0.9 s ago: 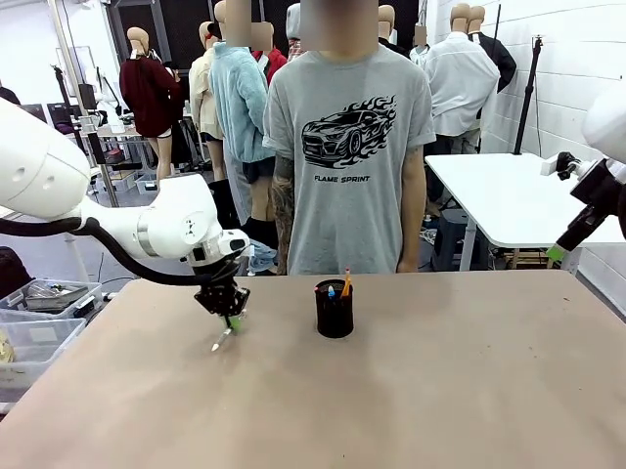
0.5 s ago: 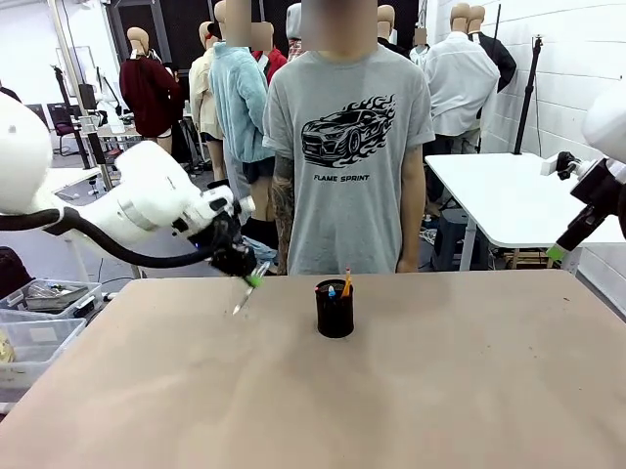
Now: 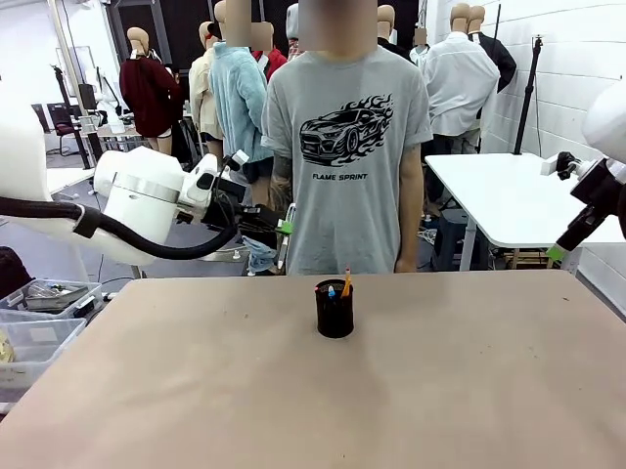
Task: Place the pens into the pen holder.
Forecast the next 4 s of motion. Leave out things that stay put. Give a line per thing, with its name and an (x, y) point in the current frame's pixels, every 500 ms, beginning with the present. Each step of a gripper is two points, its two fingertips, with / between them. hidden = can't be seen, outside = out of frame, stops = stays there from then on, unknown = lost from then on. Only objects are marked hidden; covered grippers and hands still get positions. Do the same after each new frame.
white pen: (286, 235) (295, 227) (324, 234) (325, 254) (327, 275) (329, 295) (335, 296) stops
robot's left gripper: (290, 227)/(288, 228) (298, 219)/(297, 220) (329, 227)/(328, 227) (340, 244)/(339, 243) (336, 255)/(335, 254) (336, 265)/(334, 262) (325, 250)/(320, 245) (240, 220)/(232, 215) (125, 258)/(105, 251)

